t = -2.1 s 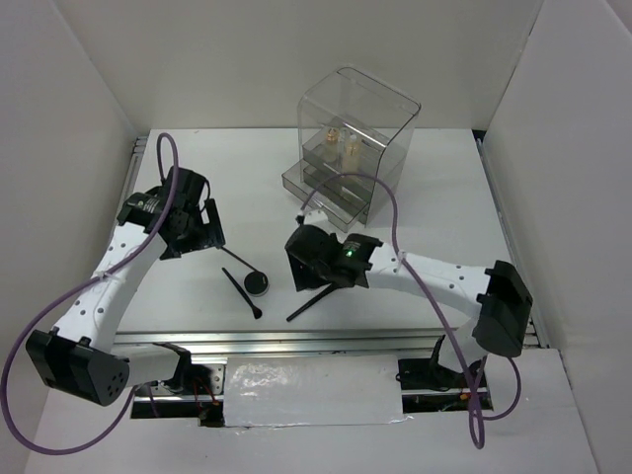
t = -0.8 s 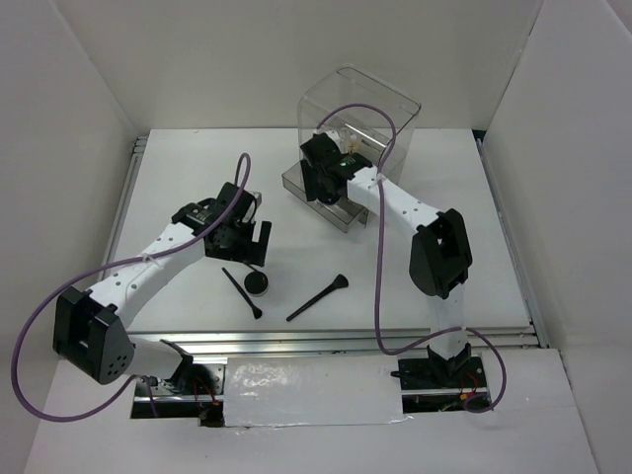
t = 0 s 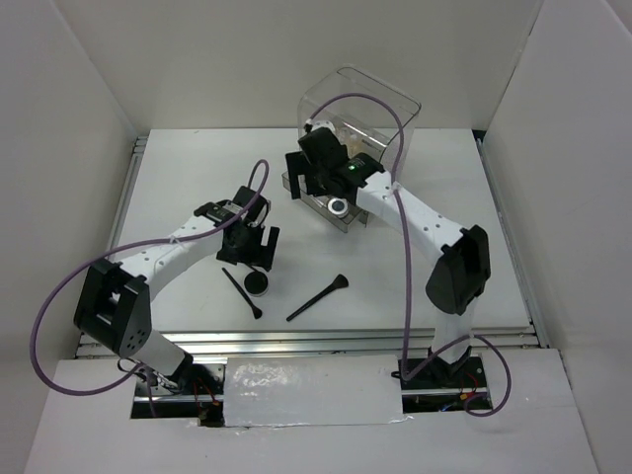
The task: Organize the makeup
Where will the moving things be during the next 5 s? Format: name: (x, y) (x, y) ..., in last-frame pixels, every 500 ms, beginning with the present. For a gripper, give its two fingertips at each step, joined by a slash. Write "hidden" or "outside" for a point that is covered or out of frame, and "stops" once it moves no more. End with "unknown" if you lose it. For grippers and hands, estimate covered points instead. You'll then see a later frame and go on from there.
round black jar: (256, 283) (256, 283) (257, 283) (275, 254) (302, 216) (316, 193) (319, 186) (320, 190) (321, 195) (321, 196) (327, 189)
robot's left gripper: (237, 263)/(268, 268) (241, 278)/(270, 284) (246, 281)/(268, 285) (263, 261)/(286, 266) (298, 201)/(321, 207) (307, 186)/(329, 192) (310, 179)/(332, 185) (302, 178)/(331, 185) (288, 187)/(291, 186) (291, 222)/(291, 222) (315, 190)/(315, 190)
robot's right gripper: (298, 189)/(332, 183) (311, 181)/(348, 176) (316, 183)/(353, 178) (320, 177)/(358, 172) (341, 171)/(382, 166) (362, 178)/(403, 173) (358, 183)/(400, 175) (355, 183)/(396, 175) (354, 181)/(395, 173) (347, 192)/(385, 184) (350, 201)/(387, 192)

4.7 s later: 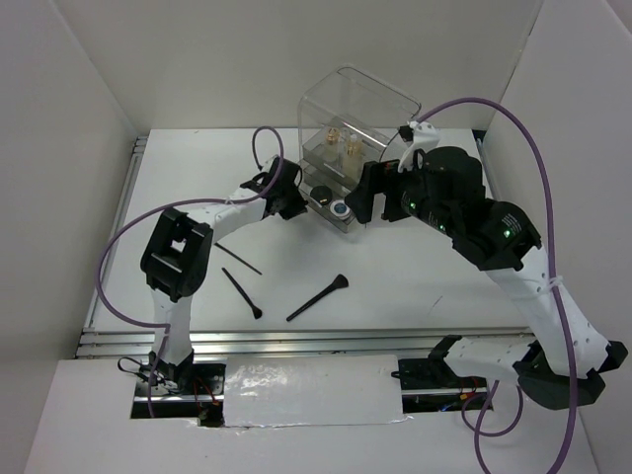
white-rimmed blue jar: (340, 208) (348, 197) (353, 192) (357, 189) hidden hidden hidden hidden hidden hidden hidden
round black jar: (321, 196) (332, 185) (336, 180) (339, 177) stops
clear upper drawer: (325, 196) (335, 185) (339, 180) (343, 177) stops
robot's left gripper: (304, 210)/(304, 210) (318, 190)/(318, 190) (323, 186)/(323, 186) (323, 189)/(328, 185) (321, 197)/(332, 185) (328, 190)/(333, 182) (327, 193)/(330, 187) (326, 196)/(329, 191) (326, 197)/(328, 192) (324, 197)/(327, 189) (327, 188)/(330, 181)

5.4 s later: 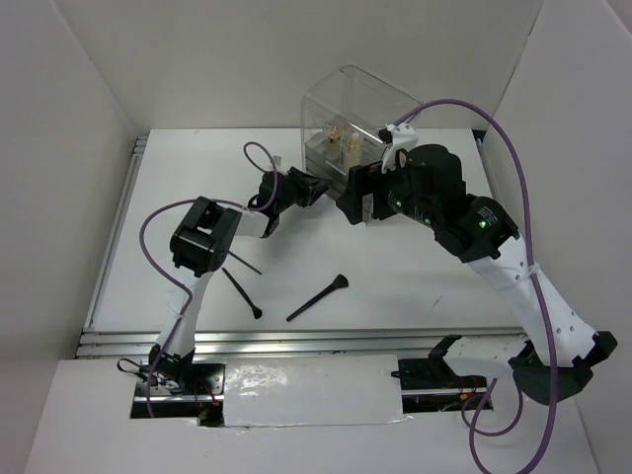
clear lower drawer: (345, 185) (345, 185) (345, 185) (345, 185) (345, 185) (335, 194) (327, 202) stops
robot's left gripper: (327, 187)/(330, 181) (326, 189)/(329, 183) (325, 191)/(328, 184) (328, 189)/(329, 186) (329, 187)/(329, 187) (316, 195)/(316, 194) (302, 207)/(305, 201) (280, 199)/(296, 179) (205, 246)/(236, 231) (191, 264)/(226, 254) (192, 266)/(228, 259)
robot's right gripper: (339, 200)/(374, 188) (338, 201)/(373, 188) (338, 201)/(373, 188) (338, 201)/(373, 188) (338, 201)/(373, 188) (338, 201)/(372, 188) (335, 198)/(370, 189) (325, 233)/(363, 235) (309, 279)/(345, 284) (306, 301)/(333, 308) (311, 305)/(312, 306)

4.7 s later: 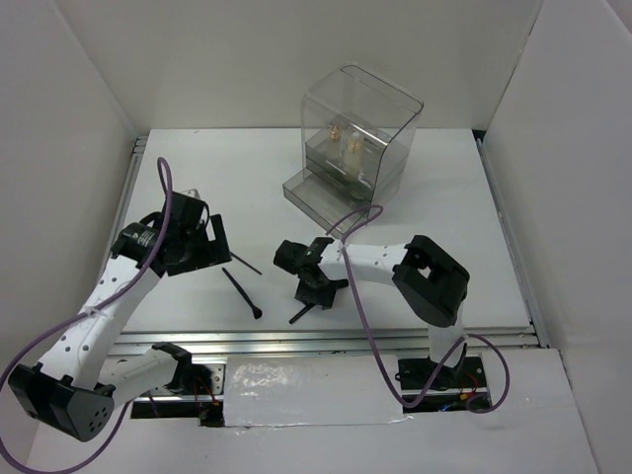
large black powder brush: (320, 298) (308, 273) (298, 177) (320, 190) (330, 195) stops
medium black makeup brush: (242, 293) (242, 293) (242, 293) (242, 293) (242, 293) (242, 293) (242, 293) (247, 287) (270, 253) (315, 191) (323, 198)
robot's left gripper: (193, 267)/(228, 258) (192, 266)/(227, 258) (211, 242)/(241, 226) (209, 242)/(239, 226) (203, 257)/(232, 239) (168, 249)/(195, 222) (151, 247)/(179, 218) (159, 246)/(188, 219) (173, 243)/(202, 219) (199, 244)/(230, 227) (207, 251)/(236, 234)
robot's right gripper: (308, 302)/(324, 307) (304, 302)/(307, 302) (278, 181)/(281, 178) (325, 195)/(328, 192) (302, 194)/(328, 174) (241, 274)/(267, 258) (242, 302)/(259, 289) (249, 293)/(249, 293) (268, 242)/(269, 241) (317, 176)/(320, 174) (298, 184)/(327, 166)

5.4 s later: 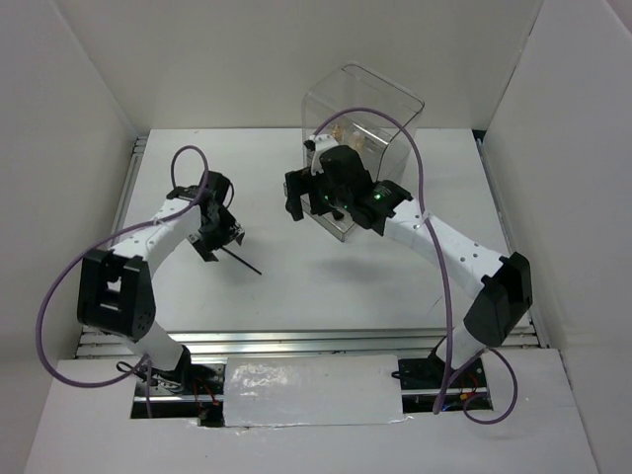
large black powder brush: hidden hidden hidden hidden (333, 193) (333, 193) (333, 193) (337, 190) (342, 186) (344, 185) hidden
medium black makeup brush: (322, 199) hidden (322, 199) (322, 199) (322, 199) (322, 199) (322, 199) (327, 199) (334, 194) (338, 191) (341, 189)
thin black makeup brush: (237, 258) (237, 258) (234, 261) (280, 202) (309, 196) (314, 207) (314, 207) (322, 205) (331, 199) (334, 196) (337, 194)
clear lower drawer: (325, 203) (325, 203) (325, 203) (325, 203) (325, 203) (325, 203) (325, 203) (332, 198) (341, 189) (344, 185) (347, 183)
robot's left gripper: (217, 259)/(238, 243) (221, 261)/(238, 248) (231, 258)/(231, 258) (275, 209)/(275, 209) (320, 175)/(323, 171) (305, 190)/(317, 172) (290, 212)/(290, 212) (309, 217)/(309, 217) (322, 204)/(322, 204) (329, 199)/(329, 198) (330, 199)/(334, 195)
robot's right gripper: (287, 206)/(319, 195) (279, 232)/(309, 217) (283, 232)/(312, 216) (293, 221)/(325, 205) (318, 211)/(353, 199) (322, 213)/(357, 201) (317, 217)/(352, 204) (320, 222)/(355, 208) (320, 226)/(354, 211) stops

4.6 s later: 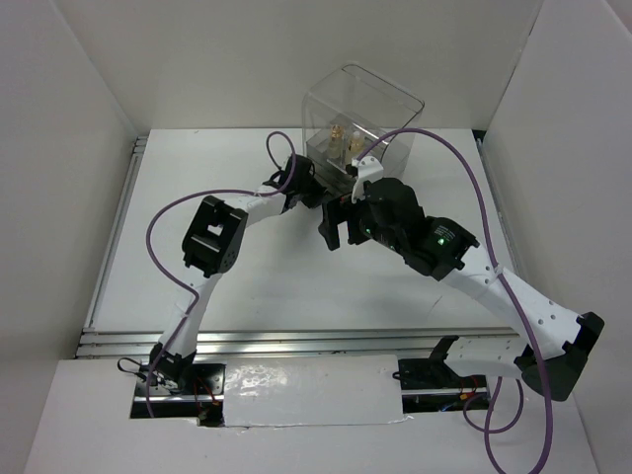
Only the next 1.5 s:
robot's left gripper: (331, 197)/(332, 196) (327, 199)/(334, 190) (269, 205)/(290, 190) (169, 203)/(204, 186)
robot's right gripper: (321, 227)/(355, 212) (319, 228)/(353, 213) (325, 204)/(362, 194) (399, 174)/(442, 179)

